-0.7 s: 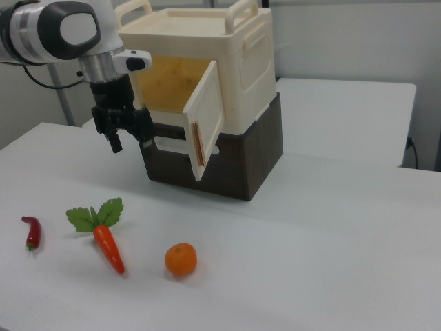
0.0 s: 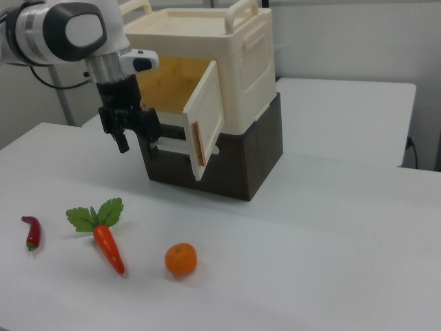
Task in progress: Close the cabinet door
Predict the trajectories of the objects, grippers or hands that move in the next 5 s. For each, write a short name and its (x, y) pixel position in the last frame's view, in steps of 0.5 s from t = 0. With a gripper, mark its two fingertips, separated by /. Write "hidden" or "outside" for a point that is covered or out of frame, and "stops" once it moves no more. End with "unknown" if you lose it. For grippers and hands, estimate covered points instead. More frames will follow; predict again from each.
cream cabinet door with brown handle: (206, 117) (206, 117) (206, 117) (206, 117) (206, 117) (203, 117) (190, 114) (176, 111) (176, 98) (175, 88) (175, 88)
gripper: (154, 157)/(127, 152) (148, 161)/(136, 159) (143, 159)/(141, 159) (141, 111)/(140, 110) (168, 71)/(166, 71) (218, 84)/(216, 83) (215, 100)/(213, 99) (178, 87)/(177, 86) (172, 72)/(171, 71) (181, 68)/(180, 67) (179, 97)/(177, 96)

